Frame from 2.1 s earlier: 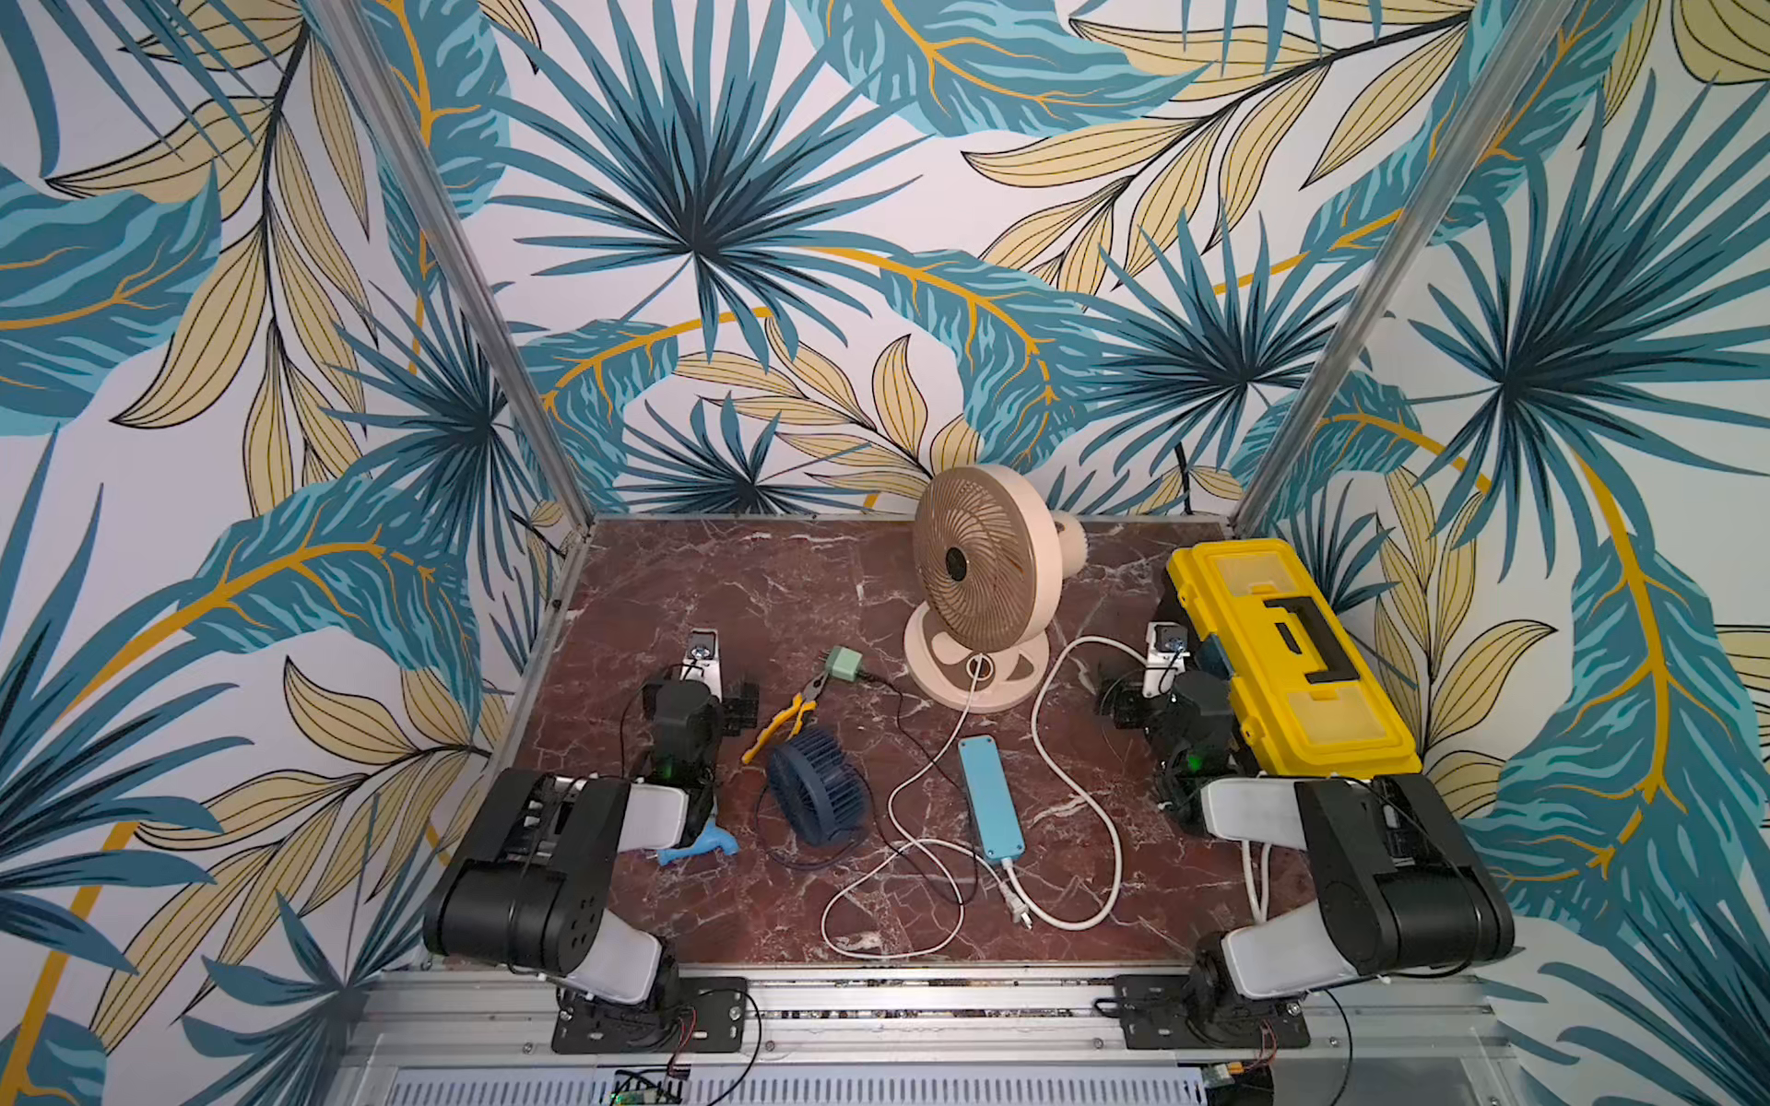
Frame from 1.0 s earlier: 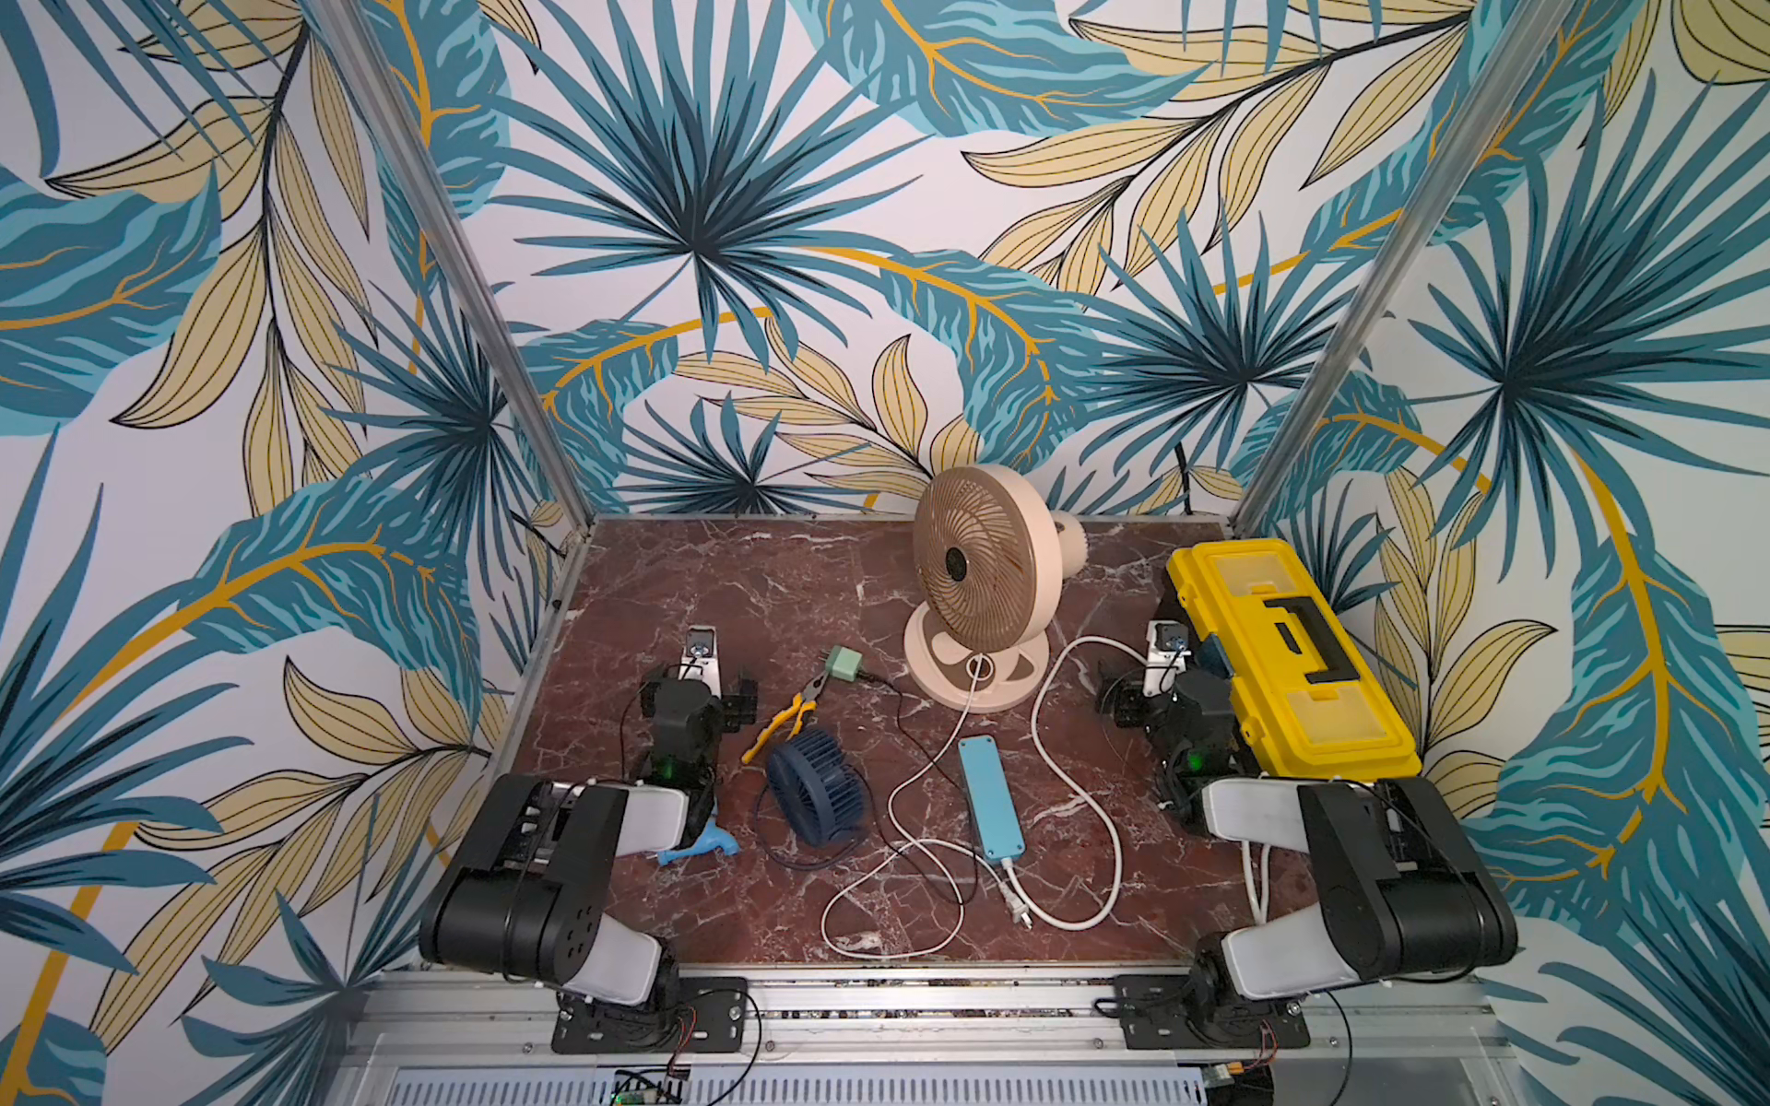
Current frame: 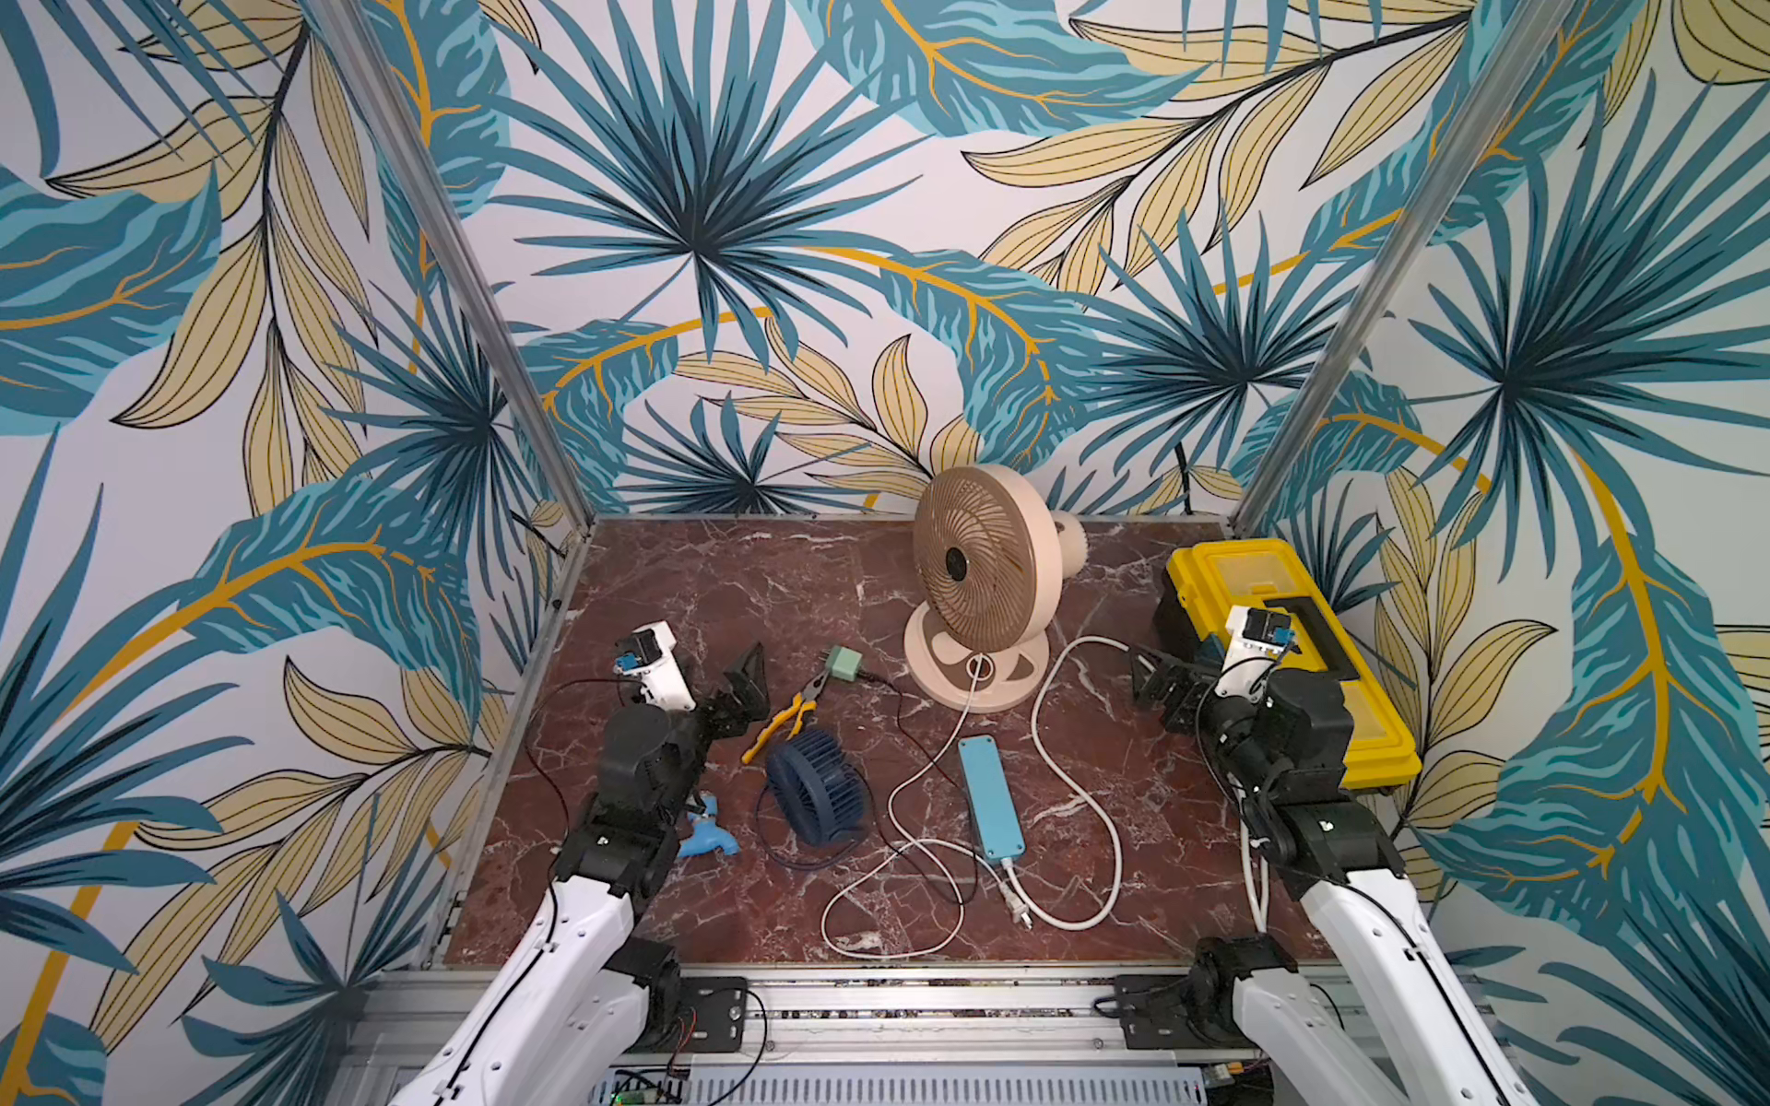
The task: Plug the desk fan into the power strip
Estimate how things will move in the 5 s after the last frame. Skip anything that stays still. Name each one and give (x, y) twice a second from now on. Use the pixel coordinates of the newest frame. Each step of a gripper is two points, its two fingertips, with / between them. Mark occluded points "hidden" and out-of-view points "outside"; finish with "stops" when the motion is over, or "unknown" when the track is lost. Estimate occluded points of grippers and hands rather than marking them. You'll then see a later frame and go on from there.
beige desk fan: (990, 583) (990, 583) (987, 573) (980, 546) (973, 523) (970, 514) (967, 504) stops
light blue power strip: (990, 796) (990, 796) (990, 796) (990, 796) (990, 796) (990, 796) (990, 796) (990, 796) (987, 794) (982, 779) (982, 750)
robot's left gripper: (693, 659)/(757, 646) (715, 676)/(778, 671) (719, 687)/(781, 679) (726, 688)/(787, 680) (729, 686)/(789, 680) (732, 683)/(792, 677) (732, 683)/(791, 677) (742, 680)/(798, 674) (744, 682)/(800, 676) (756, 689)/(807, 678) (897, 661)/(950, 658)
robot's right gripper: (1133, 647)/(1196, 662) (1080, 696)/(1130, 708) (1045, 637)/(1089, 641) (996, 595)/(1035, 592) (974, 539)/(1013, 532) (964, 546)/(1016, 530) (1009, 641)/(1069, 631) (1003, 817)/(1052, 802) (984, 849)/(1031, 827) (982, 832)/(1016, 816) (988, 786)/(1019, 780)

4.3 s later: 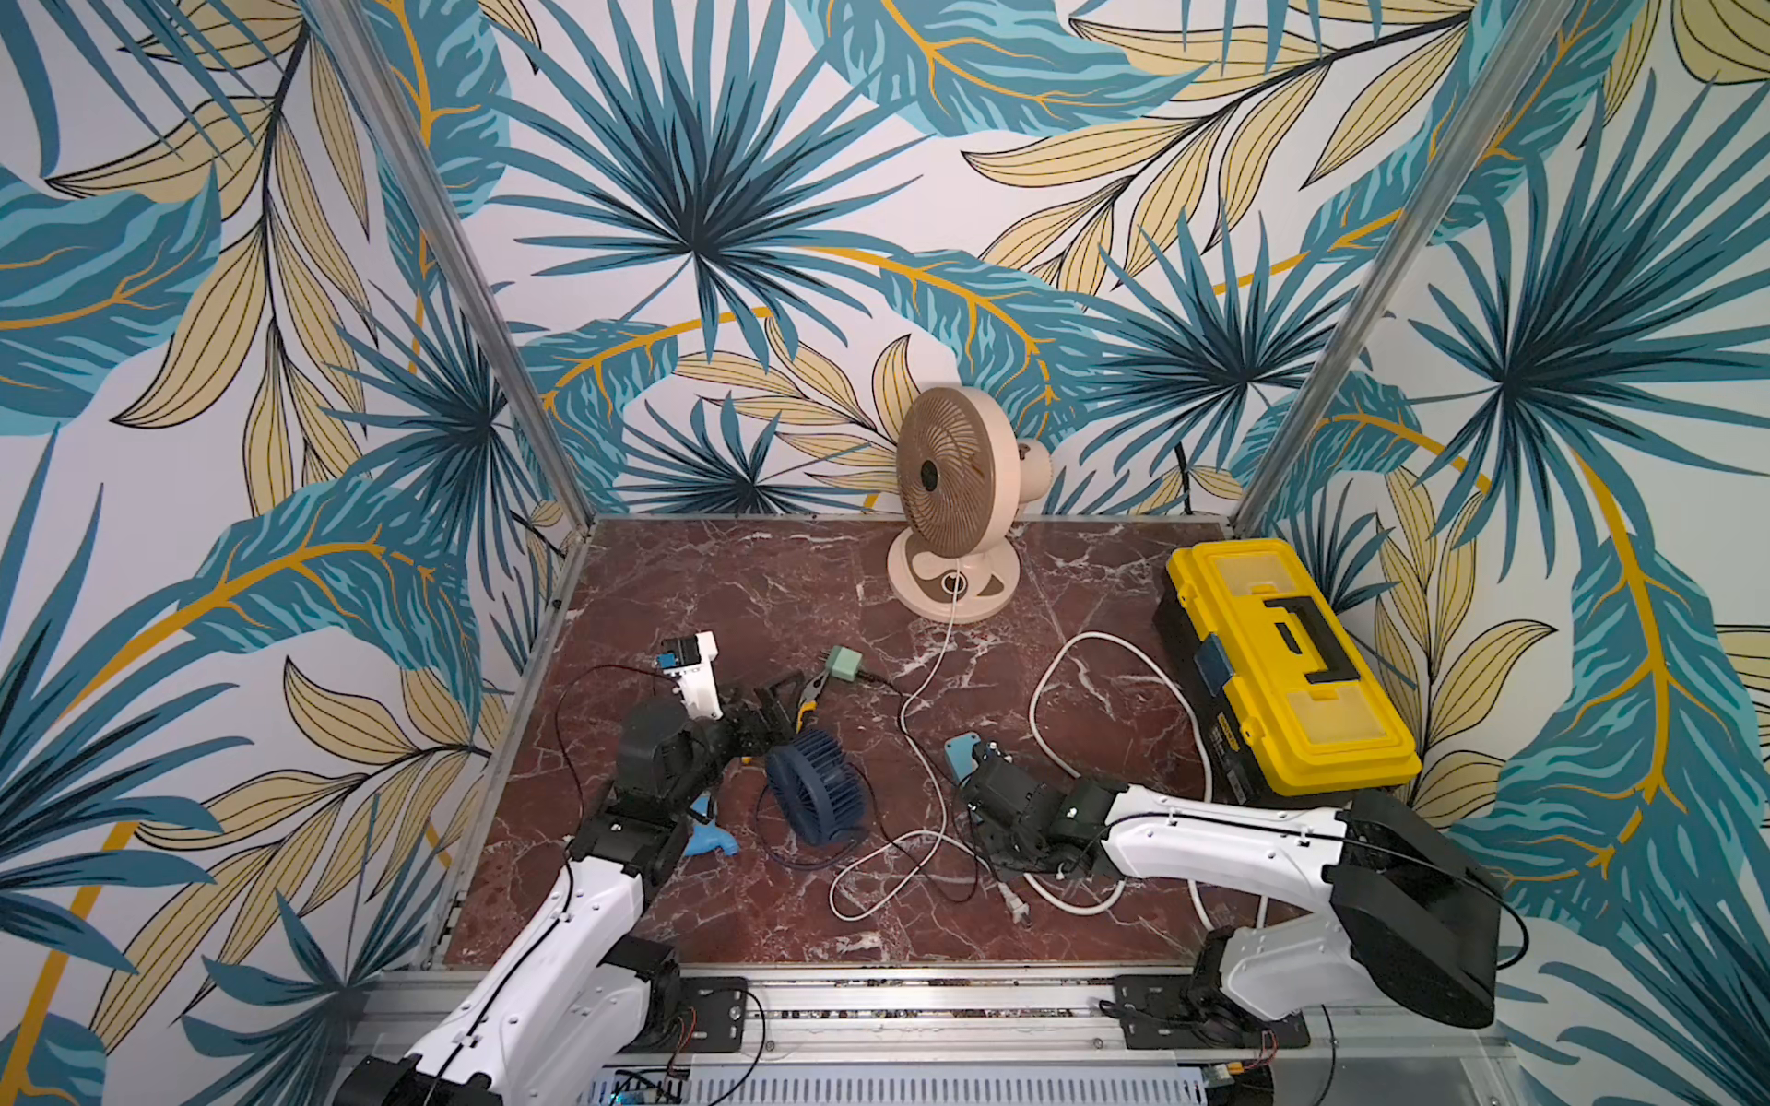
light blue power strip: (982, 791) (982, 762) (982, 733) (988, 722) (998, 722) (1005, 723) (996, 729) (988, 736) stops
robot's left gripper: (745, 683)/(800, 676) (835, 661)/(885, 656) (931, 697)/(977, 691) (966, 698)/(984, 692) (977, 694)/(995, 686) (980, 698)/(998, 684) (964, 709)/(983, 693) (911, 684)/(967, 648) (904, 675)/(961, 649) (904, 672)/(962, 647) (939, 701)/(999, 684)
robot's right gripper: (986, 843)/(1021, 827) (988, 799)/(1021, 790) (982, 772)/(1009, 769) (981, 777)/(1007, 774) (988, 785)/(1048, 766) (995, 771)/(1059, 741) (1000, 767)/(1021, 752) (995, 770)/(1016, 762) (974, 762)/(999, 762) stops

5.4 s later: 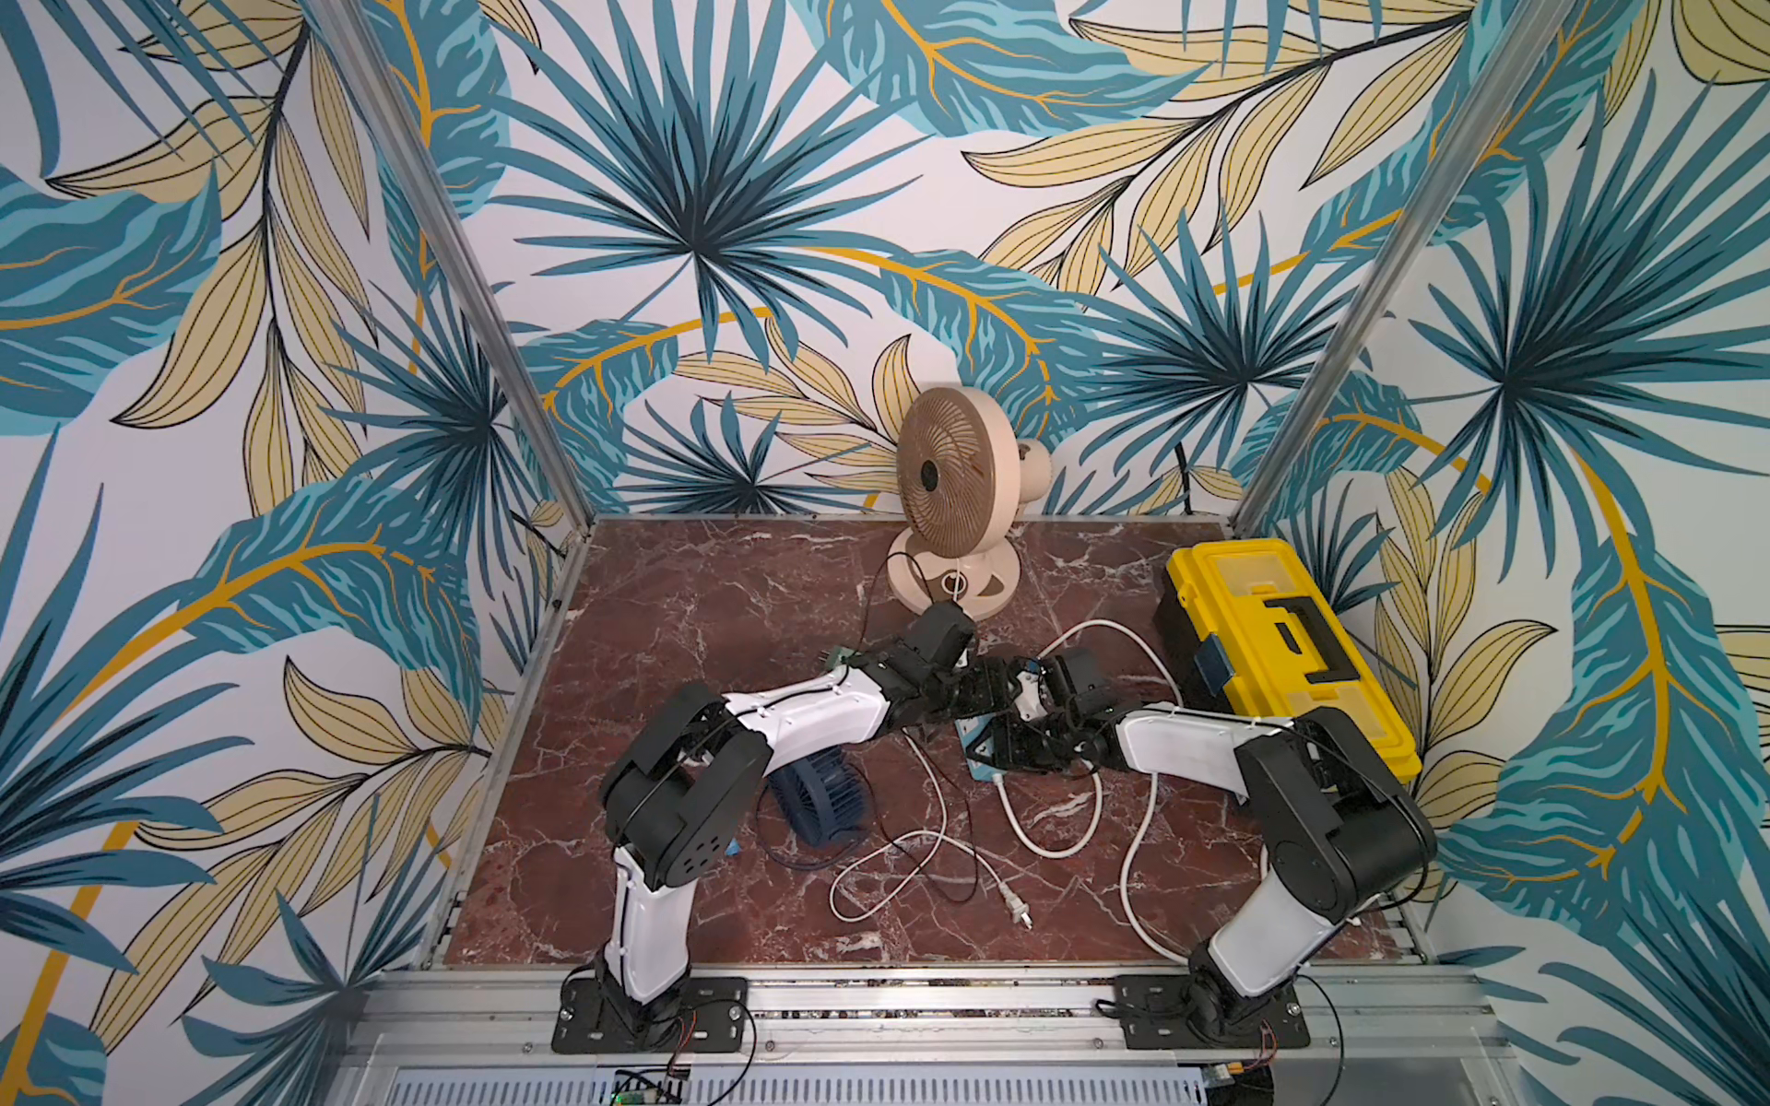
light blue power strip: (982, 730) (982, 727) (984, 724) (978, 721) (970, 720) (972, 721) (958, 718) (947, 718) (947, 719) (935, 725) (921, 733)
robot's left gripper: (977, 698)/(1017, 687) (1006, 690)/(1033, 681) (1000, 696)/(1034, 684) (951, 664)/(983, 648) (968, 673)/(1000, 658) (974, 674)/(1006, 660) (970, 648)/(1024, 629) (917, 659)/(974, 644) (810, 648)/(868, 625) (771, 673)/(834, 657) (803, 658)/(869, 653)
robot's right gripper: (969, 754)/(989, 758) (970, 743)/(998, 752) (986, 746)/(1002, 750) (967, 742)/(980, 747) (963, 743)/(985, 751) (990, 750)/(1039, 761) (1026, 742)/(1081, 747) (1013, 754)/(1068, 759) (961, 741)/(1013, 732) (944, 734)/(975, 724) (989, 720)/(993, 720)

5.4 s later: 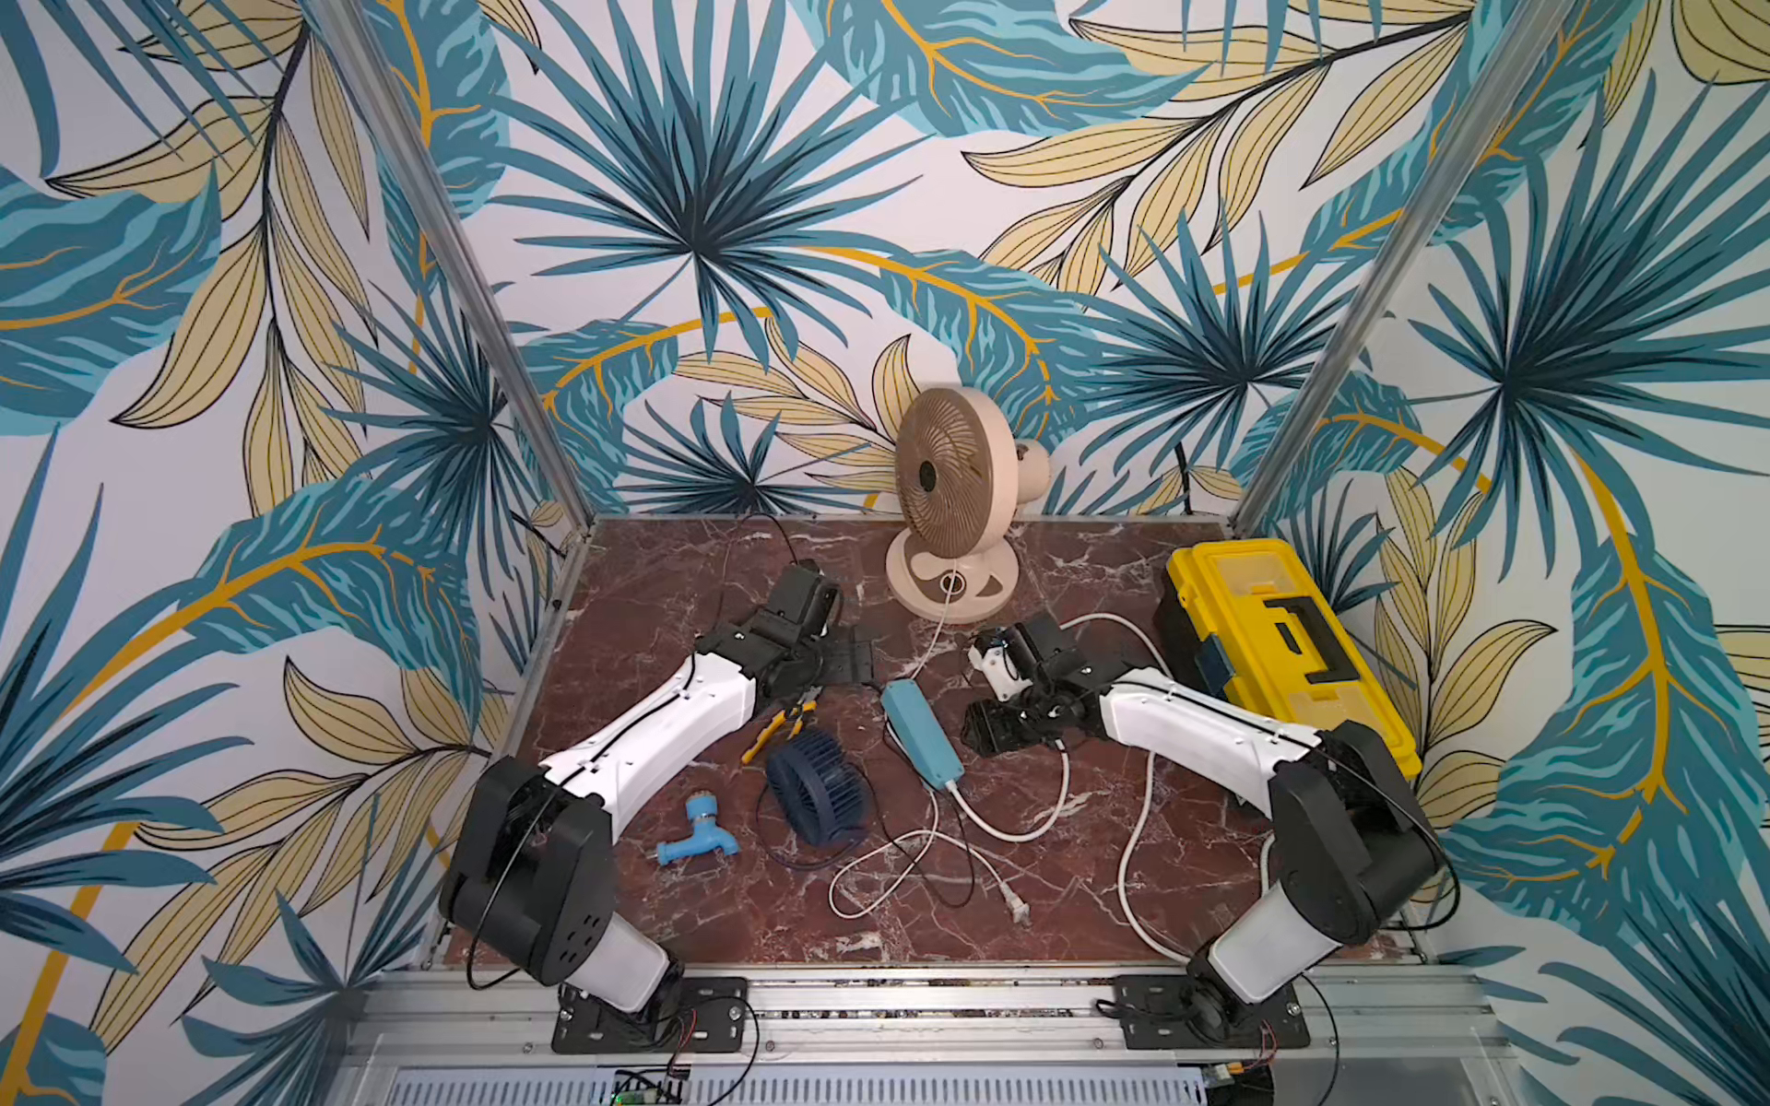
light blue power strip: (921, 733) (921, 733) (956, 729) (992, 718) (1007, 707) (995, 717) (991, 723) (992, 718) (994, 713) (998, 713) (1009, 687)
robot's left gripper: (802, 658)/(867, 652) (774, 661)/(839, 647) (780, 665)/(844, 651) (789, 662)/(851, 648) (791, 664)/(854, 650) (799, 667)/(861, 654) (859, 651)/(921, 640) (909, 679)/(967, 661) (926, 688)/(982, 655) (945, 691)/(1001, 656) (968, 681)/(997, 663)
robot's right gripper: (962, 739)/(998, 730) (916, 754)/(959, 725) (933, 748)/(966, 730) (1003, 730)/(1034, 712) (993, 744)/(1018, 715) (955, 771)/(993, 740) (989, 786)/(1052, 773) (994, 764)/(1024, 759) (997, 747)/(1030, 730) stops

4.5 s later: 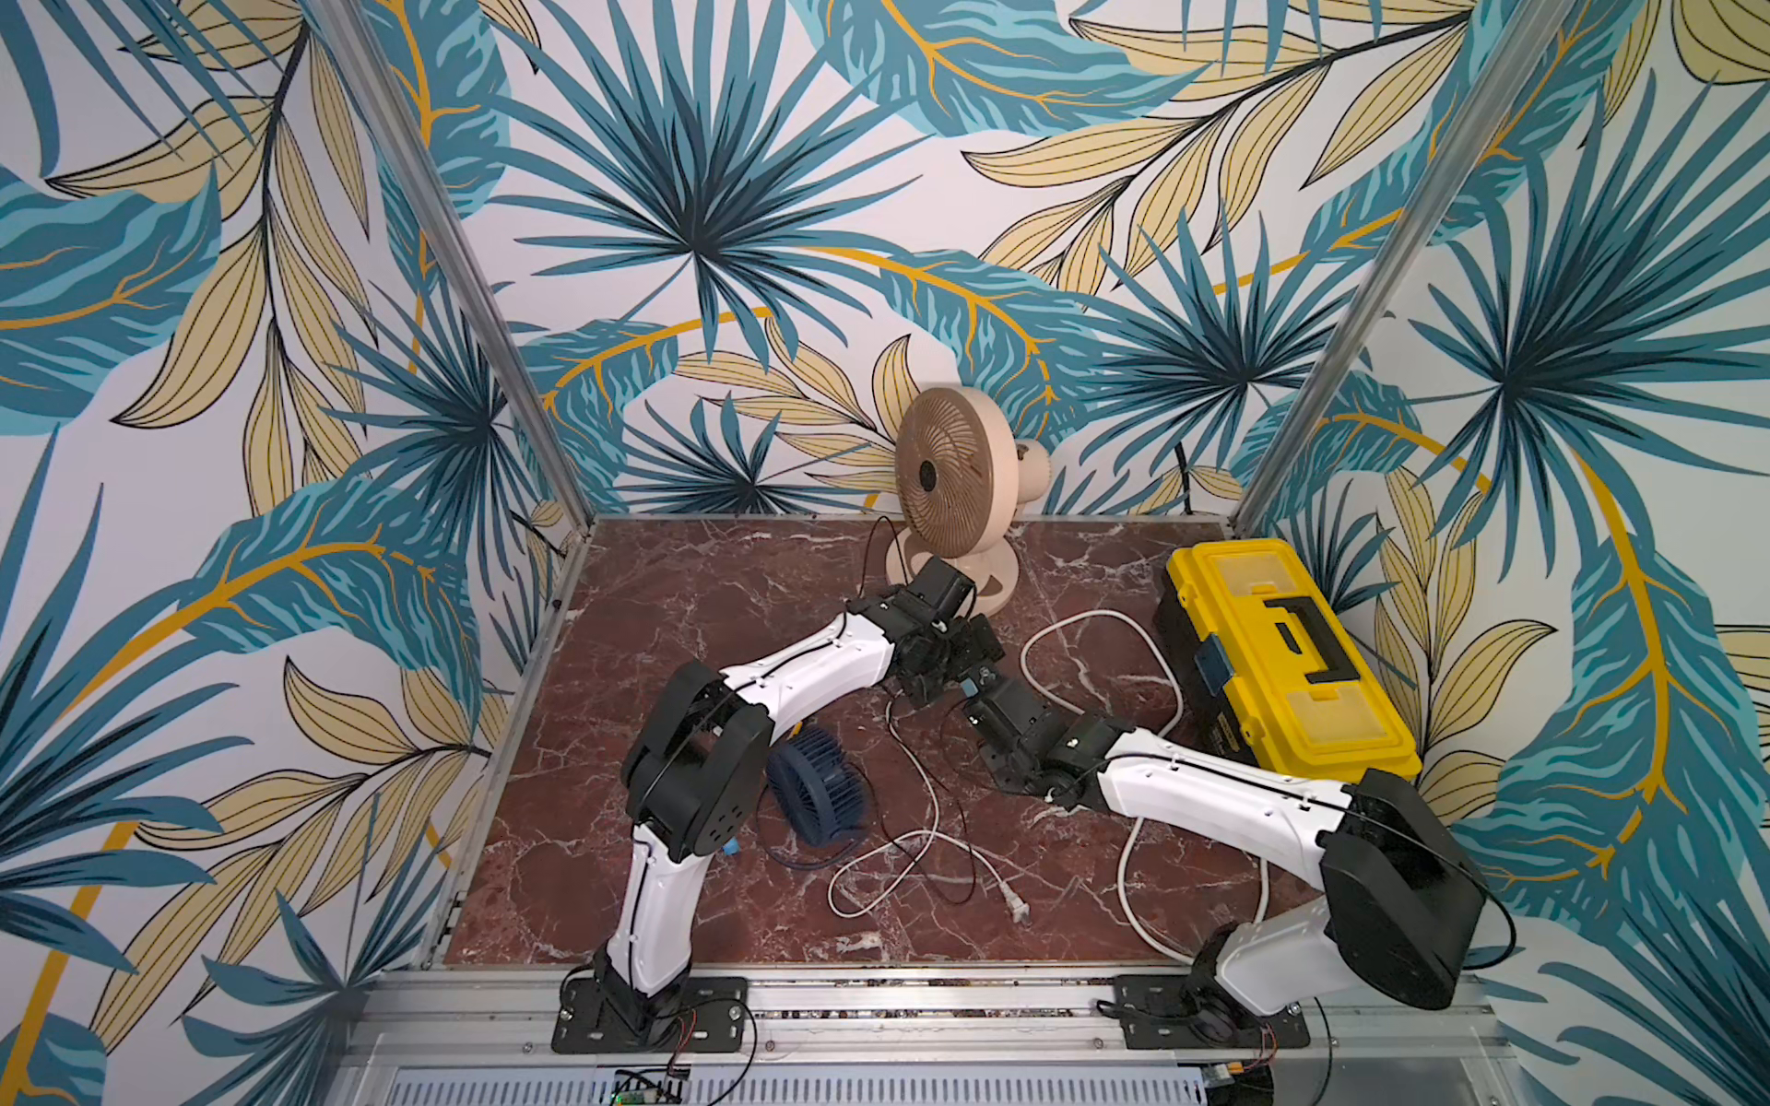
light blue power strip: (998, 713) (1009, 687) (1017, 662) (1016, 642) (1013, 637) (1008, 674) (1004, 716) stops
robot's left gripper: (945, 691)/(1001, 656) (968, 681)/(997, 663) (1002, 621)/(1024, 612) (997, 576)/(1000, 574) (1017, 595)/(1016, 593) (988, 606)/(1006, 598) (854, 610)/(917, 602) (766, 681)/(838, 676) (766, 708)/(842, 711) (766, 711)/(841, 718) (758, 718)/(833, 725)
robot's right gripper: (998, 747)/(1031, 729) (993, 754)/(1034, 730) (1003, 711)/(1056, 705) (1020, 672)/(1046, 683) (1012, 650)/(1014, 655) (999, 682)/(1012, 686) (995, 745)/(1027, 738) (992, 739)/(1041, 723) (944, 776)/(996, 746) (934, 790)/(952, 776) (900, 730)/(917, 718)

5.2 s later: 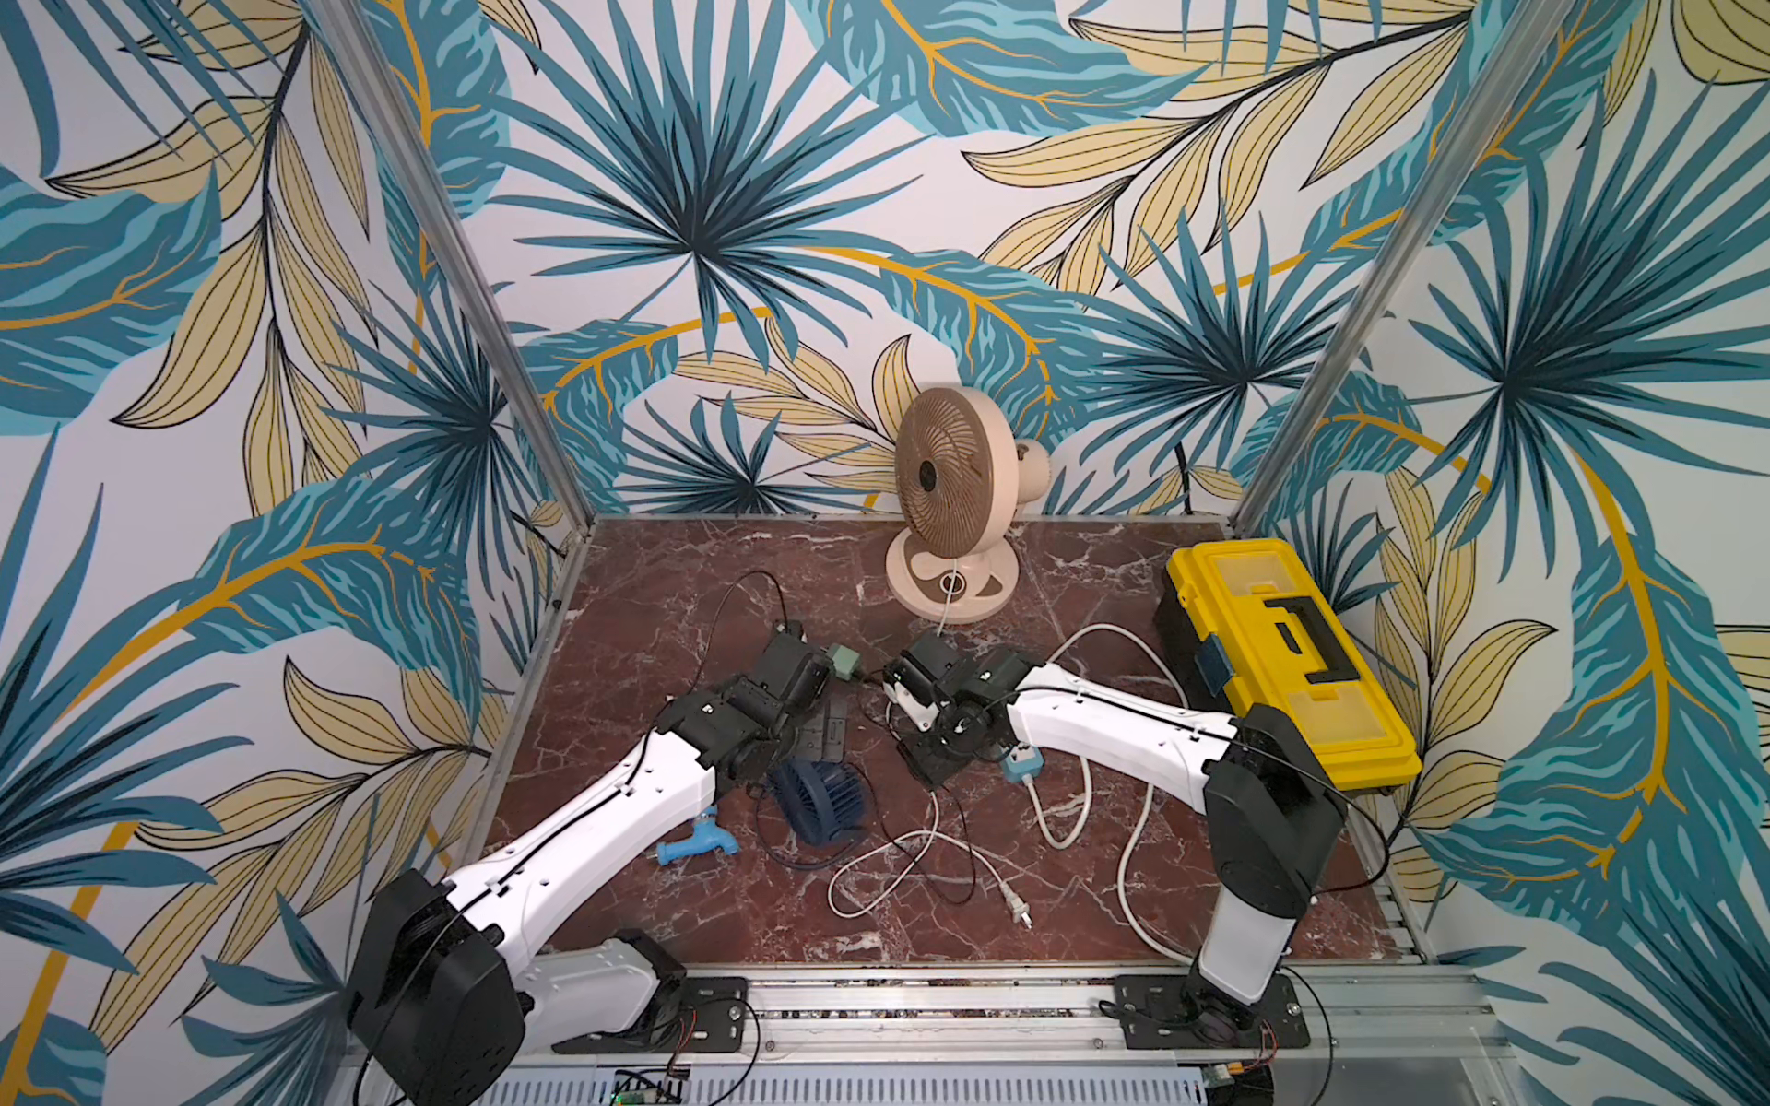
white fan plug: (1015, 904) (1015, 904) (1015, 904) (1015, 904) (1015, 904) (1015, 904) (1015, 904) hidden hidden (1040, 719) (1038, 694)
robot's left gripper: (758, 717)/(834, 723) (762, 721)/(836, 726) (732, 730)/(809, 730) (706, 740)/(786, 734) (719, 737)/(801, 739) (712, 717)/(797, 719) (721, 718)/(804, 720) (722, 727)/(802, 727) (729, 726)/(809, 726) (783, 716)/(859, 723) (930, 723)/(979, 745)
robot's right gripper: (913, 772)/(947, 747) (936, 786)/(936, 786) (861, 693)/(863, 693) (801, 660)/(802, 659) (798, 684)/(840, 660) (913, 726)/(970, 694) (978, 867)/(1019, 839) (991, 904)/(1021, 882) (1008, 898)/(1016, 893) (1008, 754)/(1018, 752) (1022, 667)/(1031, 668)

